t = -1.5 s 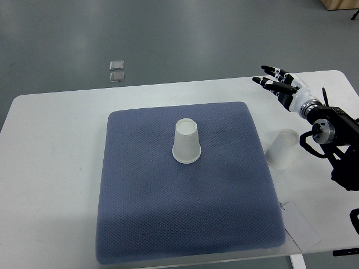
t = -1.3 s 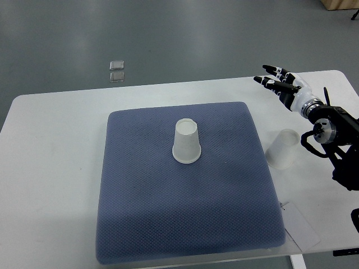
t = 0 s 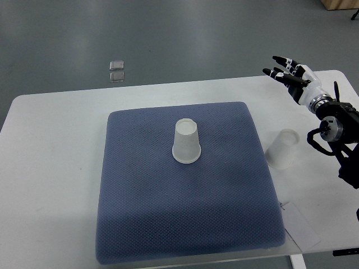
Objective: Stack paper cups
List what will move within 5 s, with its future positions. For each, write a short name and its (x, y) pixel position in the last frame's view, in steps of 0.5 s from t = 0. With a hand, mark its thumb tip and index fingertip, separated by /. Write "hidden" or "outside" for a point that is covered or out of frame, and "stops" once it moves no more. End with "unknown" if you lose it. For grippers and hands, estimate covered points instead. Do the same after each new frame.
white paper cup: (282, 149) (282, 149) (282, 149) (282, 149) (282, 149) (282, 149) (282, 149) (281, 146) (272, 126) (225, 74) (184, 100)
five-fingered robot hand: (274, 77)/(273, 57) (278, 75)/(276, 54) (267, 81)/(259, 59) (258, 112)/(249, 90) (289, 135)/(271, 114) (296, 145)/(278, 126) (297, 149)/(279, 130) (294, 148)/(278, 129) (283, 127)/(271, 108) (239, 75)/(223, 53) (199, 99)/(179, 78)

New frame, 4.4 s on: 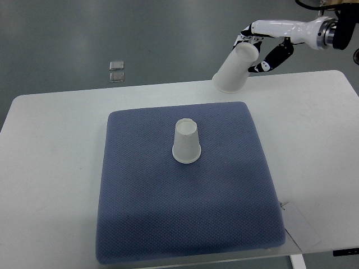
white paper cup: (234, 69) (183, 98) (191, 110) (192, 114) (190, 114) (188, 114) (183, 120) (185, 132) (186, 139) stops
five-fingered robot hand: (248, 70)/(234, 47) (197, 96)/(177, 76) (204, 108)/(184, 90) (206, 112)/(186, 94) (204, 112)/(183, 95) (202, 112)/(182, 95) (197, 115)/(177, 98) (202, 113)/(180, 95) (219, 92)/(205, 73) (248, 68)/(246, 47) (255, 78)/(252, 58)

